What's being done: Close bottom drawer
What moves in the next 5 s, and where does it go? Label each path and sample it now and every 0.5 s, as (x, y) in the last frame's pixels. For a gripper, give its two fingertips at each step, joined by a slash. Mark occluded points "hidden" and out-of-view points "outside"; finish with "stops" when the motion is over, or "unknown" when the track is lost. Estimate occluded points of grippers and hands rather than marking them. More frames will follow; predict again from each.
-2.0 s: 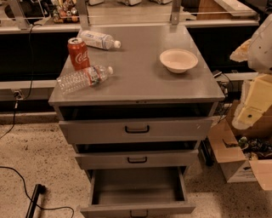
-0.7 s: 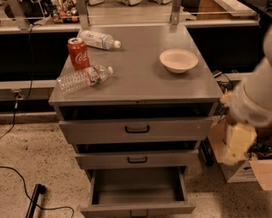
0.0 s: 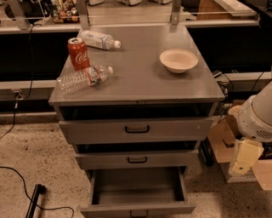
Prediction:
white robot gripper with yellow fingers: (230, 111)/(233, 173) (230, 118)/(228, 173) (227, 123)/(223, 177) (224, 133)/(222, 185) (217, 144)/(219, 195) (210, 156)/(215, 205) (201, 168)/(208, 216) (198, 172)/(206, 216) (190, 183)/(202, 216) (184, 201)/(190, 216) (181, 210)/(182, 214)

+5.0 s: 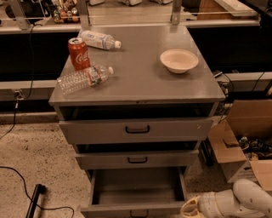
gray drawer with black handle: (138, 194) (138, 194) (138, 194) (138, 194) (138, 194) (138, 194) (138, 194) (138, 192) (138, 191) (138, 188) (137, 183)
white robot gripper with yellow fingers: (181, 210)/(182, 214) (174, 210)/(175, 214) (171, 212)/(171, 215) (169, 214)/(170, 216) (168, 215)/(168, 216) (167, 216)/(167, 216) (165, 216)/(166, 216) (164, 213)/(164, 215) (163, 209)/(163, 212) (162, 205)/(162, 208) (162, 201)/(162, 204)

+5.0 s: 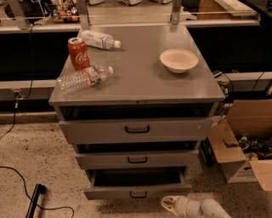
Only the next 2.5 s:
gray drawer with black handle: (137, 183) (137, 183) (137, 180) (137, 177) stops
white robot gripper with yellow fingers: (162, 201)/(162, 204) (159, 196)/(159, 199) (158, 189)/(158, 192) (157, 182)/(157, 185) (156, 179)/(157, 182) (157, 183)/(157, 186)

